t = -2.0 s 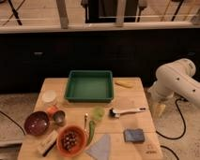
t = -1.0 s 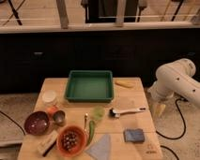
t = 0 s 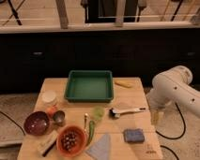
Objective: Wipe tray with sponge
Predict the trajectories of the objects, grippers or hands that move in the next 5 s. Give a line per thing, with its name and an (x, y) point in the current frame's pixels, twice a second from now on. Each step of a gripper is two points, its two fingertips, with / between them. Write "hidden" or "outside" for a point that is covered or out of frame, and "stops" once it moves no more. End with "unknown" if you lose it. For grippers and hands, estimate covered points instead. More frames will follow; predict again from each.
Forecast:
robot's right gripper: (154, 123)/(147, 99) (153, 129)/(145, 105) (151, 134)/(142, 109) (149, 138)/(140, 113) (147, 142)/(138, 117) (145, 146)/(137, 121) (145, 148)/(137, 123) (143, 150)/(136, 126) (142, 151)/(135, 127) stops

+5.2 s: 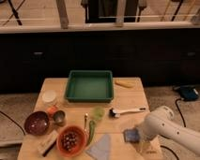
robot's right gripper: (142, 151)/(136, 128) (143, 151)/(138, 128) (143, 150)/(138, 127) (143, 150)/(137, 127) (142, 150)/(136, 127) (142, 149)/(136, 126) (141, 149)/(135, 126) (140, 149)/(134, 126) (139, 144)/(135, 131) (138, 139)/(136, 131) (135, 130)/(134, 129)

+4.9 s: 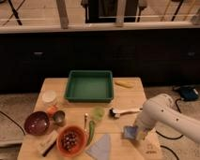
blue-gray sponge: (133, 133) (131, 129) (127, 124) (123, 120) (120, 115) (117, 110) (115, 105) (115, 99) (115, 94) (115, 91) (114, 89)
robot's right gripper: (136, 132)/(136, 130) (133, 127)/(132, 125) (129, 122)/(128, 120) (125, 117)/(124, 116) (121, 113)/(121, 112) (119, 107)/(118, 106) (117, 102)/(117, 101) (117, 97)/(116, 95) (118, 93)/(117, 92) (117, 90)/(117, 88) (115, 87)/(115, 86)

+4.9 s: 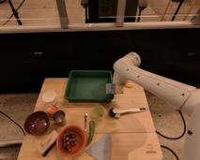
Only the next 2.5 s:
blue-gray sponge: (114, 89) (113, 88) (111, 87) (109, 86) (107, 86) (106, 86)
robot's right gripper: (116, 87)/(115, 86) (115, 86)/(114, 85) (112, 85)/(112, 84) (110, 85)/(109, 84) (108, 85)/(108, 84) (106, 84)/(105, 83)

